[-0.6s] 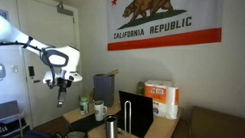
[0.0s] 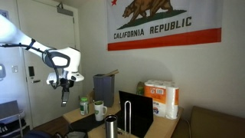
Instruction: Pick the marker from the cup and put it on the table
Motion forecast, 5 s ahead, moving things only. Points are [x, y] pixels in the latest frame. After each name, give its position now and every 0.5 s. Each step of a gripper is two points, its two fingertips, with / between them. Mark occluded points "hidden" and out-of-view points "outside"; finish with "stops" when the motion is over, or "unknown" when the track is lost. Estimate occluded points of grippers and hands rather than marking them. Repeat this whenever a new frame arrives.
black and white marker: [98, 109] [98, 109] [98, 109] [98, 109] [98, 109] [98, 109] [98, 108] [98, 104] [96, 97] [95, 90] [90, 86]
gripper: [64, 106]/[64, 99] [81, 104]/[79, 99] [91, 103]/[89, 99] [94, 100]/[92, 97] [95, 102]/[92, 99] [95, 102]/[94, 101] [95, 102]/[95, 101] [95, 101]/[95, 101] [96, 96]/[96, 96] [93, 85]/[93, 85] [87, 77]/[87, 77]

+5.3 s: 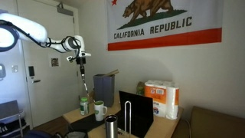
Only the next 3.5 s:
black and white marker: [86, 87] [82, 100] [87, 102] [93, 107] [96, 111] [96, 113] [94, 115] [92, 117]
gripper: [84, 79]/[84, 79] [81, 92]/[81, 92] [85, 95]/[85, 95] [88, 100]/[88, 100] [90, 104]/[90, 104] [90, 106]/[89, 106] [89, 106]/[85, 104] [88, 99]/[85, 97]

